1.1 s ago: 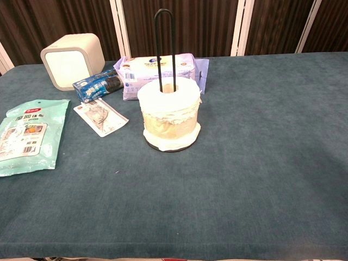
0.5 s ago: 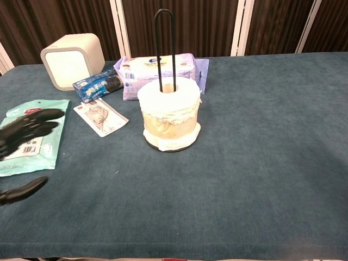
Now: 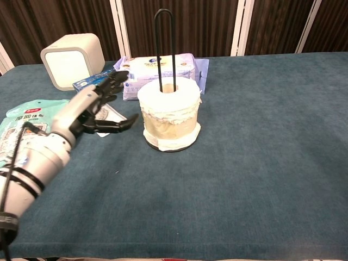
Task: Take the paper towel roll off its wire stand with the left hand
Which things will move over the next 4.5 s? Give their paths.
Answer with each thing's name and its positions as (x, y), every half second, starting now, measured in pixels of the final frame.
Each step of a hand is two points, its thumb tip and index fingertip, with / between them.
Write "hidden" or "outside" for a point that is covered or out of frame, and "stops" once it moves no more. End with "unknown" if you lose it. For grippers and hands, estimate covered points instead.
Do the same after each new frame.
white paper towel roll: (170, 113) (172, 112) (174, 110) (175, 88) (178, 23) hidden (77, 53) (103, 124) (101, 126) (101, 126)
black wire stand: (170, 81) (171, 80) (173, 80) (178, 77) (194, 73) (199, 76) stops
left robot hand: (138, 115)/(128, 72) (166, 124)/(152, 81) (172, 116)/(155, 78) (172, 89)/(154, 60) (170, 13)/(146, 0) outside (67, 59)/(42, 18) (94, 132)/(89, 85) (72, 133)/(73, 79) (3, 171)/(28, 96)

